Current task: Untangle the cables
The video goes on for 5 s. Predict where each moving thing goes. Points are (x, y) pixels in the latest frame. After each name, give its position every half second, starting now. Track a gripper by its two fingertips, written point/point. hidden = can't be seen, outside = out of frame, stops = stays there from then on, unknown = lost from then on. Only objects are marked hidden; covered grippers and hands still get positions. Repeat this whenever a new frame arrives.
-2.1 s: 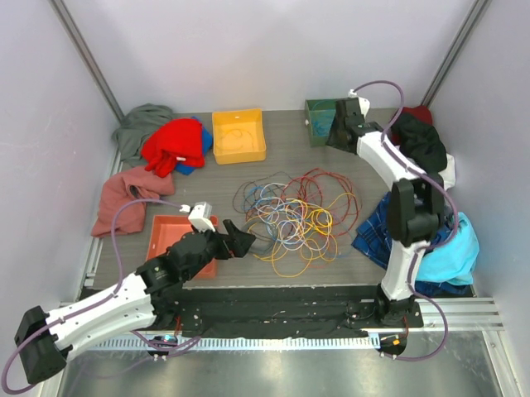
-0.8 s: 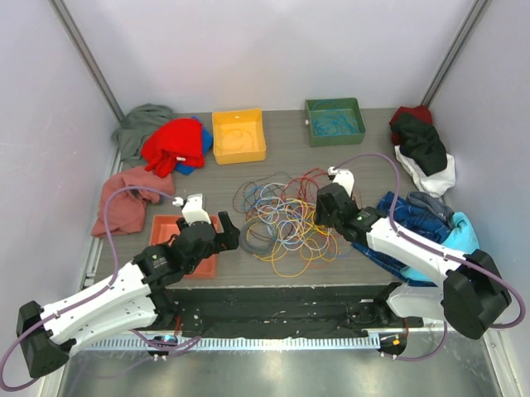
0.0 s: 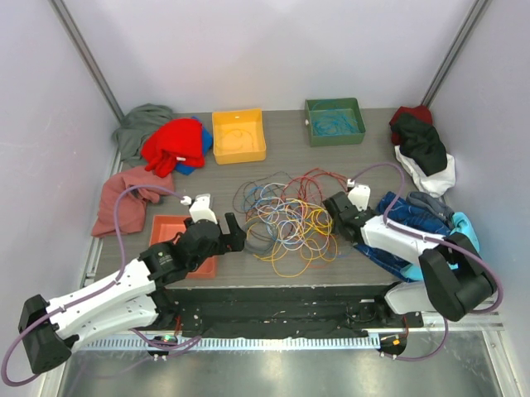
blue cable: (298, 230) (298, 230) (296, 222) (291, 210) (291, 208) (293, 223) (293, 223) (293, 223) (294, 216) (307, 133) (334, 61)
robot's left gripper: (217, 235)/(245, 233) (216, 236)/(244, 233) (217, 235)/(245, 233) (215, 229)/(242, 226) (215, 223)/(241, 221) (216, 225)/(242, 223) (218, 230)/(243, 227) stops
robot's right gripper: (343, 227)/(357, 231) (349, 225)/(350, 225) (338, 206)/(338, 206) (308, 199)/(308, 199) (307, 201)/(309, 201) (304, 209)/(316, 209) (309, 219)/(320, 218) (320, 220)/(328, 220) (323, 208)/(323, 208) (343, 96)/(343, 96) (358, 44)/(358, 44)

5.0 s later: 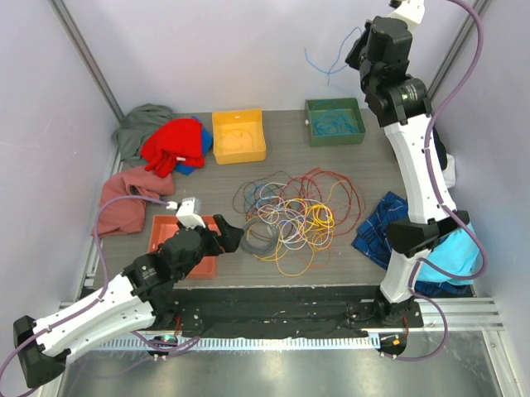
blue cable: (334, 61) (345, 51) (347, 62) (342, 79) (339, 82) (332, 120) stops
robot's left gripper: (217, 231)/(242, 229) (217, 235)/(242, 233) (217, 238)/(243, 236) (219, 239)/(246, 237) (220, 239)/(246, 237) (221, 238)/(247, 236) (219, 237)/(246, 235) (219, 237)/(246, 235) (214, 227)/(240, 224) (215, 204)/(242, 194) (220, 211)/(246, 202)
robot's right gripper: (358, 44)/(358, 44) (377, 22)/(377, 22) (372, 39)/(372, 39) (364, 52)/(364, 52) (359, 50)/(359, 50) (347, 113)/(347, 113) (348, 113)/(348, 113) (344, 113)/(357, 119) (311, 144)/(327, 148) (306, 202)/(319, 203) (299, 223)/(312, 221)

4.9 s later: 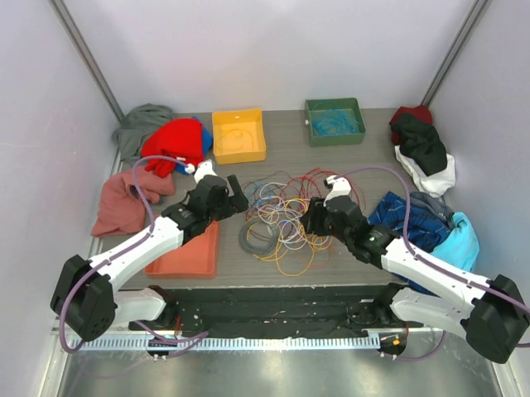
white cable: (290, 223) (290, 223) (290, 223) (290, 223) (290, 223) (292, 221) (298, 190) (314, 165) (325, 192) (327, 199) (327, 193)
robot's left gripper: (220, 209)/(246, 200) (237, 202)/(257, 196) (238, 198)/(257, 193) (234, 214)/(253, 209) (234, 223)/(253, 219) (234, 227)/(253, 223) (234, 223)/(252, 219) (230, 210)/(252, 204) (231, 196)/(252, 193) (263, 199)/(284, 200) (293, 204)/(312, 206)
robot's right gripper: (302, 219)/(315, 217) (295, 218)/(307, 217) (303, 218)/(315, 215) (311, 218)/(325, 217) (326, 207)/(339, 210) (327, 210)/(327, 210) (331, 149)/(331, 149) (364, 57)/(364, 57) (325, 169)/(325, 169) (332, 132)/(332, 132) (332, 131)/(332, 131)

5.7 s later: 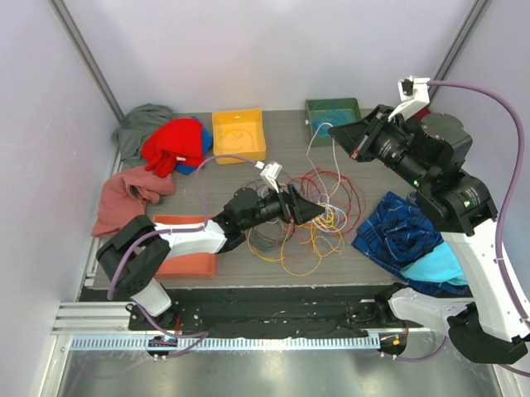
white cable: (327, 185) (326, 184) (324, 170) (340, 126) (315, 131) (306, 155) (293, 168) (288, 172) (289, 174) (290, 176) (248, 195)
robot's left gripper: (310, 204)/(324, 209) (320, 225)/(326, 227) (312, 223)/(312, 223) (265, 239)/(265, 239) (247, 238)/(265, 231) (220, 211)/(242, 208) (236, 192)/(261, 205) (268, 184)/(291, 205) (283, 161)/(308, 177) (283, 176)/(283, 176) (244, 208)/(244, 209)
robot's right gripper: (332, 129)/(332, 129) (331, 129)/(331, 129) (337, 112)/(337, 112) (386, 21)/(386, 21) (359, 36)/(359, 36) (327, 80)/(327, 80) (313, 98)/(313, 98) (303, 107)/(303, 107) (311, 120)/(311, 120) (312, 138)/(316, 139) (292, 162)/(305, 165)

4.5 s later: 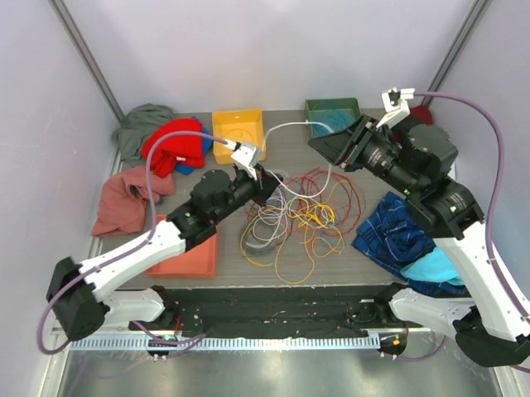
white cable: (290, 176) (247, 196) (200, 213) (179, 224) (178, 202) (179, 219) (180, 208) (189, 229) (188, 216) (195, 217) (230, 233)
robot's left gripper: (281, 177)/(282, 177) (241, 210)/(242, 210) (198, 213)/(198, 213) (179, 214)/(180, 214) (162, 184)/(162, 184) (168, 211)/(168, 210) (173, 206)/(174, 206) (183, 225)/(183, 225) (189, 206)/(189, 206) (193, 208)/(193, 208) (243, 223)/(250, 223)
robot's right gripper: (310, 140)/(316, 141) (292, 163)/(305, 166) (314, 194)/(319, 195) (320, 204)/(320, 204) (317, 208)/(317, 208) (314, 213)/(314, 213) (313, 215)/(313, 215) (313, 217)/(313, 217) (300, 227)/(301, 228) (283, 227)/(290, 226) (288, 210)/(298, 209)

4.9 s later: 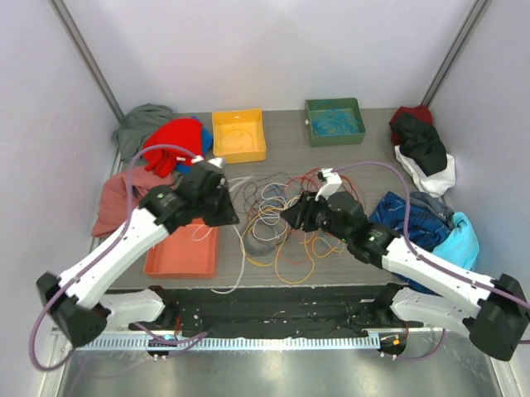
white cable: (225, 230) (258, 250) (254, 258) (253, 261) (252, 260) (251, 260) (249, 257) (230, 232) (201, 215) (188, 206) (186, 211)
robot's left gripper: (237, 220)/(237, 220) (227, 212)/(252, 214) (235, 226)/(260, 232) (263, 225)/(284, 239) (263, 225)/(279, 235) (261, 222)/(271, 227) (261, 228)/(264, 229) (234, 188)/(234, 188) (176, 166)/(177, 166) (164, 159)/(165, 159) (151, 166)/(151, 166)
robot's right gripper: (282, 213)/(291, 212) (299, 211)/(310, 211) (300, 214)/(311, 214) (305, 214)/(316, 213) (310, 213)/(321, 213) (311, 214)/(322, 213) (312, 214)/(322, 213) (311, 213)/(321, 212) (305, 212)/(314, 212) (253, 245)/(263, 240) (227, 249)/(236, 243)

